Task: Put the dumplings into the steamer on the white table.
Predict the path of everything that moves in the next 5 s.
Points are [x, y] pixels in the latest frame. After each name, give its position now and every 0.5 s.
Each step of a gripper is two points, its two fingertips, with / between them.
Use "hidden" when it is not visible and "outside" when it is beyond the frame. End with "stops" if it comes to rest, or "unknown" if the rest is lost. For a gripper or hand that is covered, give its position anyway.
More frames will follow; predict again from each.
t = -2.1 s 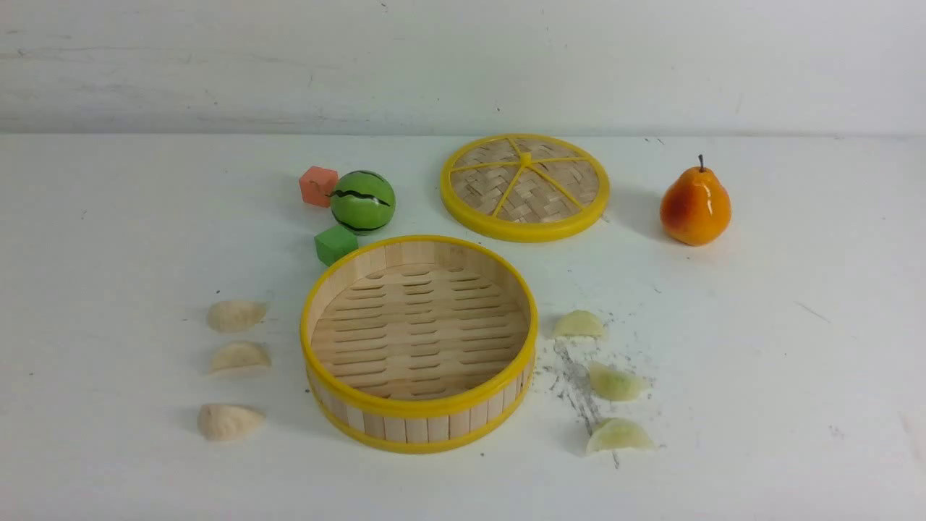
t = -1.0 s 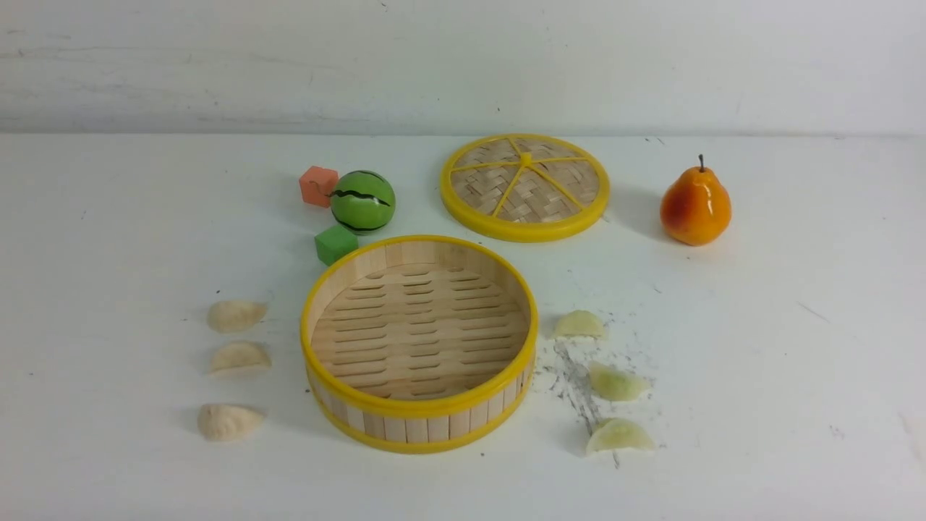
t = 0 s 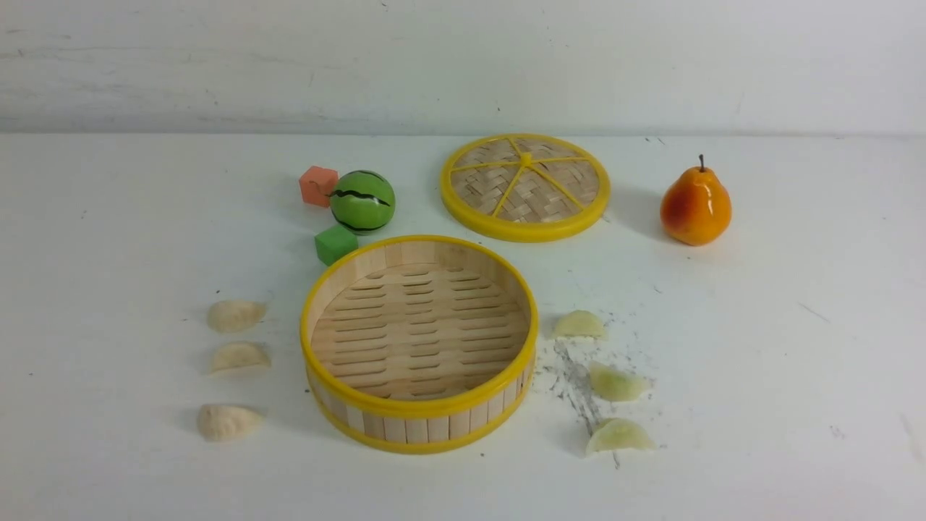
white dumpling: [230, 421] [230, 421] [230, 421] [230, 421] [230, 421] [230, 421] [232, 421] [204, 419] [196, 417] stops
robot's left gripper: outside outside outside [209, 380]/[209, 379] [200, 361]/[206, 358] [176, 423]/[225, 399] [218, 433]/[266, 412] [190, 428]/[233, 415] [164, 416]/[226, 390] [169, 403]/[213, 383] [161, 409]/[216, 386]
robot's right gripper: outside outside outside outside/[829, 520] [781, 510]/[783, 509] [773, 501]/[775, 501] [771, 499]/[772, 498] [769, 502]/[770, 501] [769, 502]/[770, 501] [762, 499]/[765, 499] [759, 504]/[762, 503]

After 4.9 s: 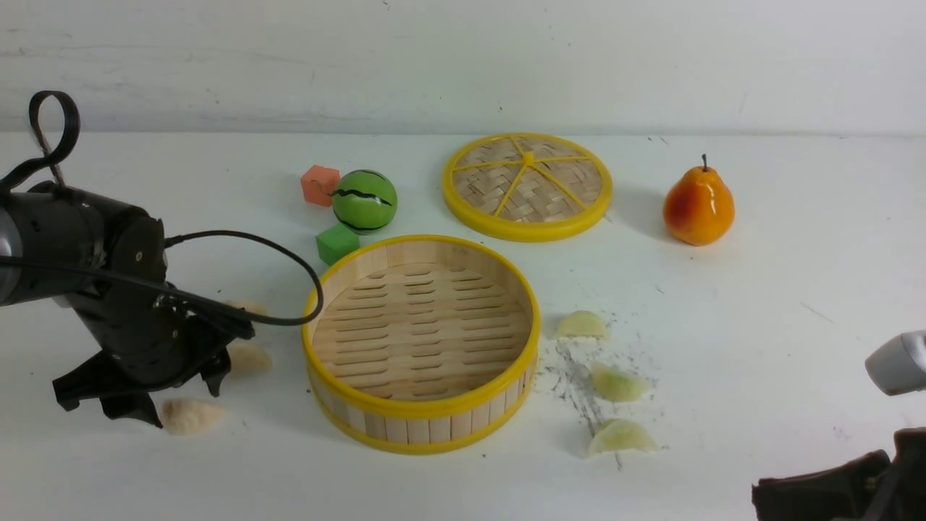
white dumpling: [190, 415] [195, 426] [176, 397] [340, 295] [390, 312] stops
robot's left gripper: [162, 409]/[216, 386] [174, 414]/[206, 401] [161, 378]/[189, 372] [368, 230]/[393, 232] [401, 293]/[420, 303] [269, 202]/[306, 222] [229, 317]/[249, 331] [237, 345]/[253, 359] [237, 346]/[248, 347] [223, 367]/[257, 369] [228, 332]/[246, 332]

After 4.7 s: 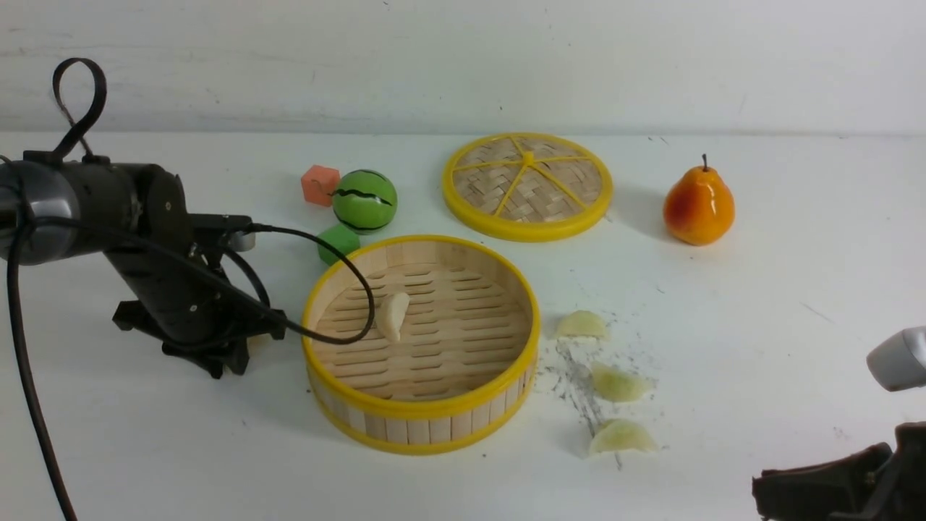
white dumpling: [243, 349] hidden hidden [424, 321] stops
white dumpling: hidden hidden [237, 314] [237, 314] [237, 314] [237, 314] [236, 322] [238, 333] [240, 344] [238, 337] [334, 265]
robot's left gripper: [230, 364]/[247, 365] [274, 267]/[292, 265] [422, 305]/[439, 304] [419, 327]/[449, 325] [306, 203]/[349, 214] [199, 264]/[228, 260] [222, 287]/[236, 286] [207, 326]/[220, 325] [213, 321]/[255, 317] [229, 339]/[252, 337] [332, 236]/[355, 228]

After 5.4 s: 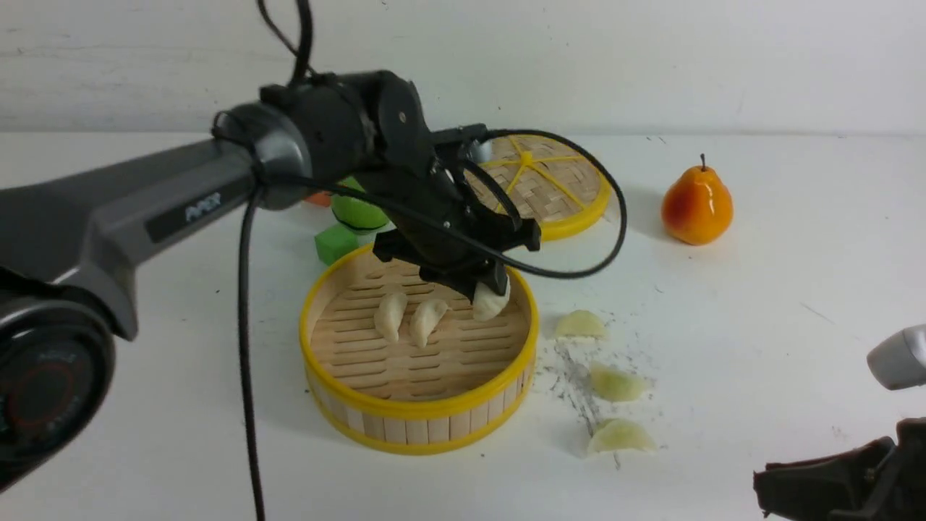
white dumpling: [491, 295] [470, 313] [470, 313] [470, 313] [470, 313] [470, 313] [470, 313] [470, 313] hidden [470, 313] [470, 313]
pale green dumpling: [621, 437] [621, 437] [621, 437] [621, 437] [613, 432] [575, 407] [537, 383] [402, 361] [392, 374] stops
robot's left gripper: [486, 285]/[509, 283] [465, 299]/[500, 295] [419, 168]/[438, 168] [143, 143]/[143, 143] outside outside outside outside outside outside [0, 501]/[7, 503]
robot's right gripper: [759, 491]/[769, 486] [757, 497]/[768, 492] outside [699, 486]/[727, 462] [616, 429]/[634, 394] [604, 462]/[614, 445] [576, 417]/[593, 405] [384, 362]/[406, 356] [369, 368]/[417, 363] [567, 257]/[608, 224] [605, 405]/[628, 376]

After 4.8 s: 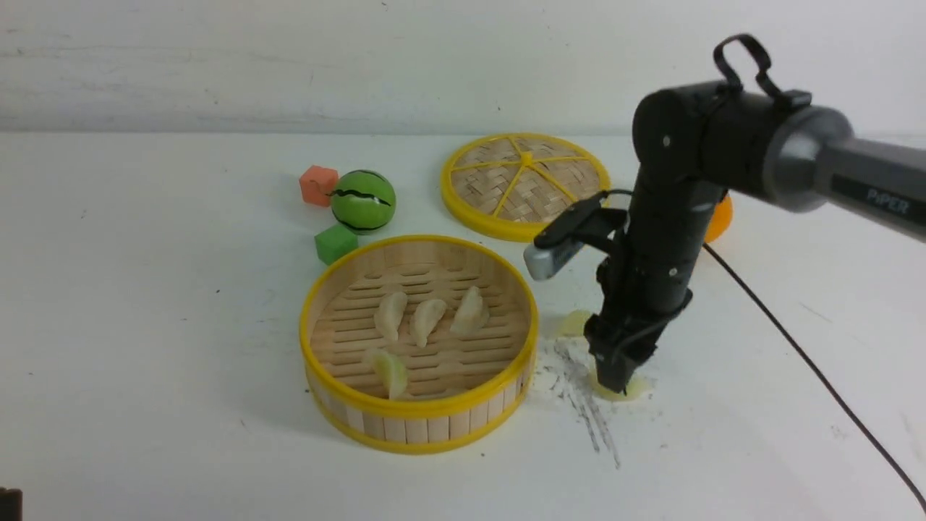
pale green dumpling: [618, 384] [621, 386] [561, 285] [482, 340] [433, 373] stops
pale green dumpling: [580, 326] [580, 326] [580, 326] [580, 326] [580, 326] [580, 326] [583, 329] [612, 281] [466, 349] [482, 360] [479, 357]
robot's left gripper: outside/[6, 507] [1, 496]/[10, 497] [9, 484]/[19, 486] [9, 480]/[21, 483] [8, 481]/[22, 484] [7, 479]/[23, 482] [3, 477]/[19, 480] [3, 475]/[19, 479] [6, 478]/[24, 481] [6, 485]/[26, 488] [5, 485]/[27, 490]
robot's right gripper: [607, 381]/[634, 347] [609, 401]/[622, 389] [554, 299]/[571, 291] [411, 383]/[428, 375] [452, 322]/[491, 293] [577, 298]/[610, 273] [565, 346]/[584, 323] [601, 296]/[618, 282] [445, 350]/[468, 340] [454, 366]/[494, 351] [585, 120]/[601, 112]

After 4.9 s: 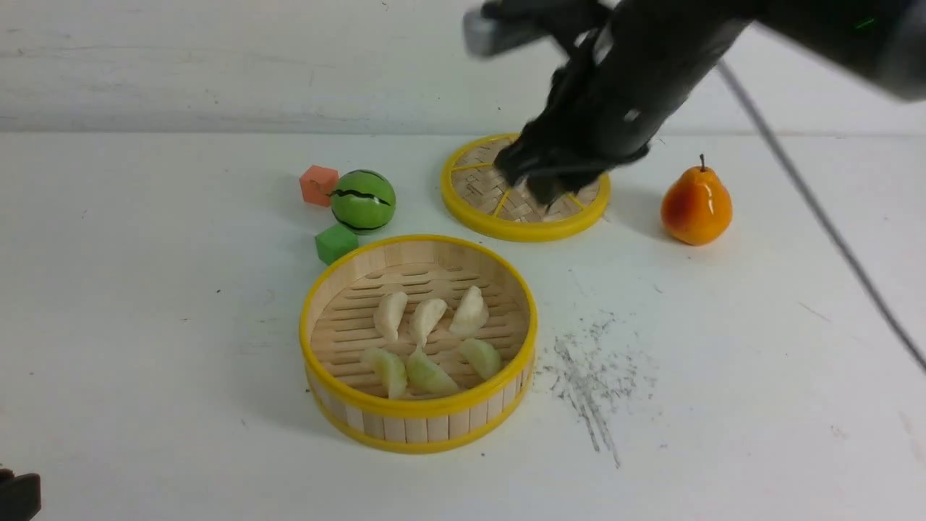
robot's left gripper: [5, 485]/[27, 489] [3, 487]/[27, 492] [2, 487]/[28, 492] [1, 489]/[28, 494] [0, 488]/[29, 494] outside/[30, 494] outside/[31, 495] outside outside outside outside
robot's right gripper: [530, 199]/[560, 185] [839, 172]/[839, 172] [911, 514]/[912, 513] outside outside outside outside stops

